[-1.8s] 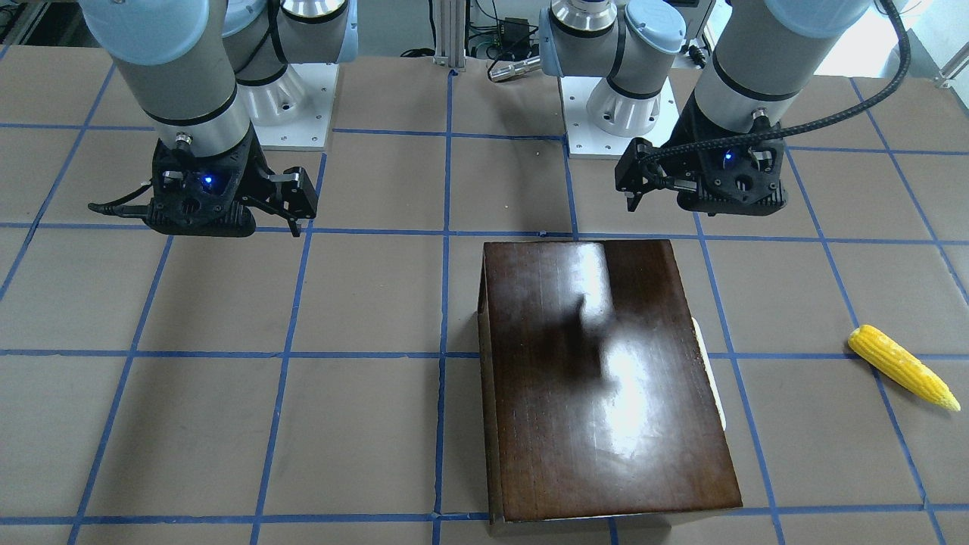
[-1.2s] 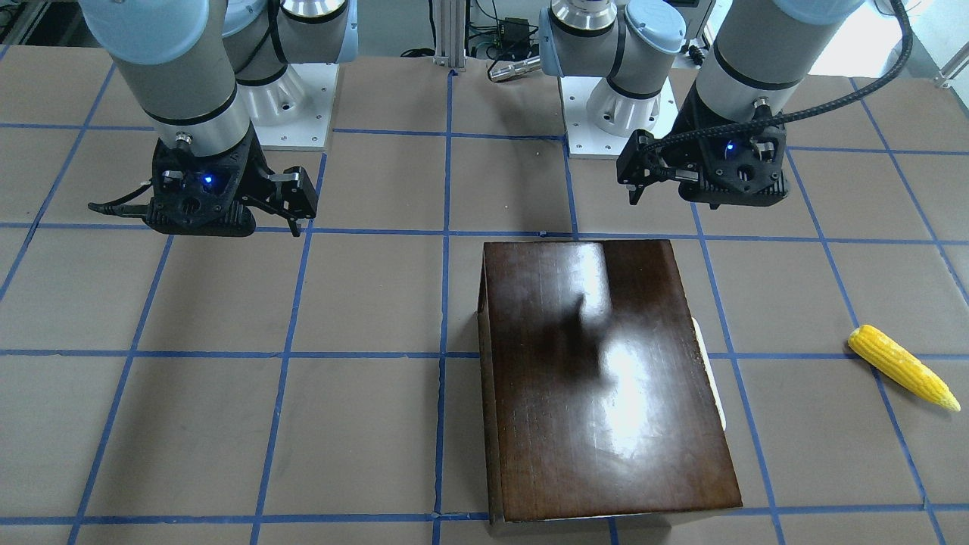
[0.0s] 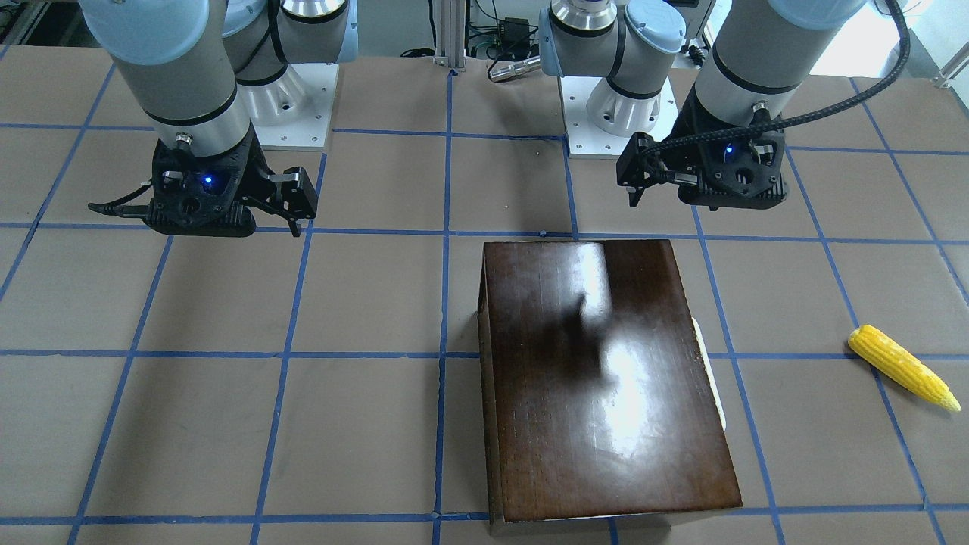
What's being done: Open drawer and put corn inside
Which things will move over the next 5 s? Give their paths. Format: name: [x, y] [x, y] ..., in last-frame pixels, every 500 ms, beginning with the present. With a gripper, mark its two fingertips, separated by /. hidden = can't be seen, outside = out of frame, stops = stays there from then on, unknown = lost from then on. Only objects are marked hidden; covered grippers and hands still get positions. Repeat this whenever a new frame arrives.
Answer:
robot's left gripper: [705, 207]/[633, 203] [707, 210]/[635, 206] [767, 219]/[693, 221] [833, 275]/[761, 274] [849, 335]/[786, 326] [807, 373]/[753, 360] [774, 385]/[724, 372] [758, 389]/[710, 374] [743, 388]/[695, 372] stops

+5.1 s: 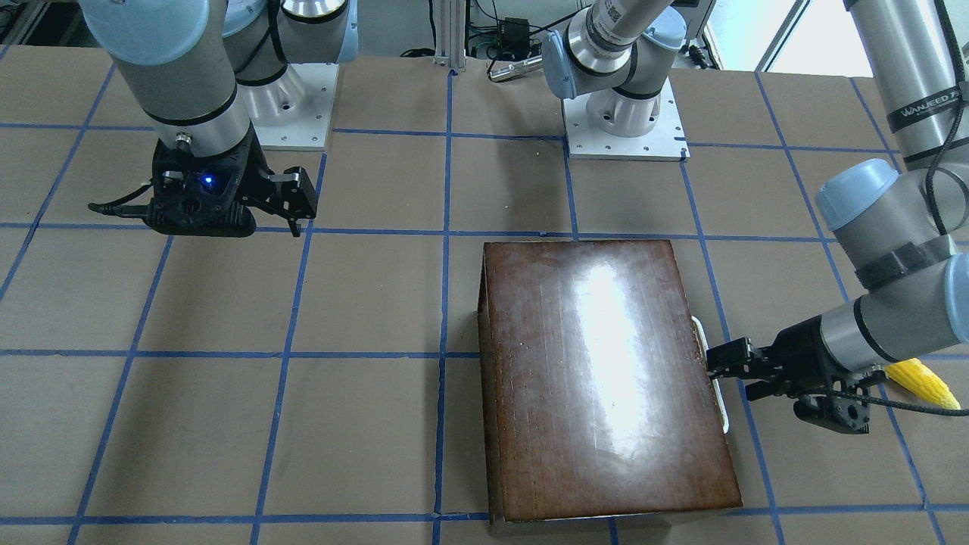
wooden drawer with white handle: [616, 375] [628, 375] [641, 374] [653, 374] [665, 374] [674, 373] [680, 372] [685, 372] [697, 372] stops
robot's left gripper: [743, 394]/[696, 378] [759, 396]/[710, 378] [778, 394]/[730, 377] [792, 393]/[743, 374] [804, 392]/[756, 373] [818, 389]/[770, 370] [823, 387]/[775, 368] [830, 385]/[782, 366] [842, 383]/[794, 363] [856, 376]/[805, 357] [909, 354]/[856, 351]

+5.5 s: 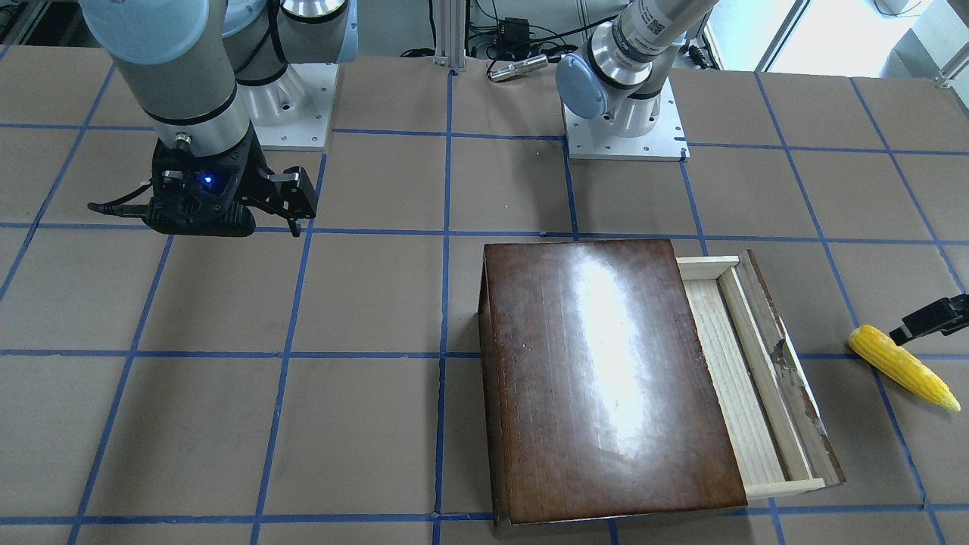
yellow corn cob: [902, 366] [902, 366] [902, 366] [902, 366] [905, 368] [910, 373] [904, 369] [894, 362] [867, 361] [803, 372] [760, 377]
robot's left gripper: [937, 332]/[893, 342] [938, 336]/[904, 356] [915, 339]/[887, 366] [904, 345]/[878, 373] [905, 355]/[880, 382] [900, 365]/[888, 378] [933, 375]/[916, 386] [936, 363]/[920, 368] [851, 347]/[831, 349] [788, 359]/[769, 358] [753, 368]/[736, 367]

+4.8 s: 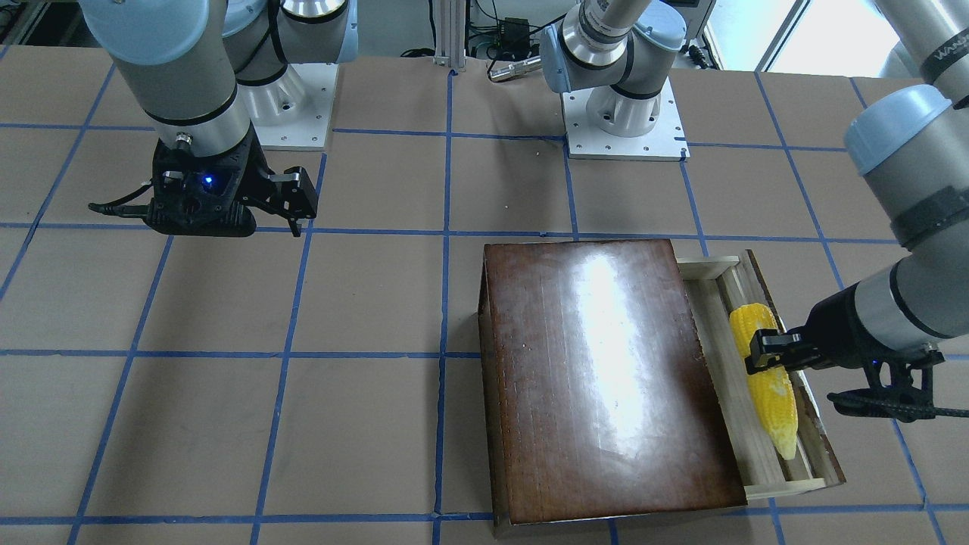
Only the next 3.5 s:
yellow corn cob: [765, 378] [752, 375] [740, 372] [727, 369] stops
robot's left gripper: [765, 368]/[747, 367] [741, 364]/[724, 363] [732, 362]/[717, 361] [749, 361]/[703, 358] [765, 351]/[702, 345] [785, 329]/[716, 321] [767, 295]/[692, 289] [710, 269]/[637, 268]

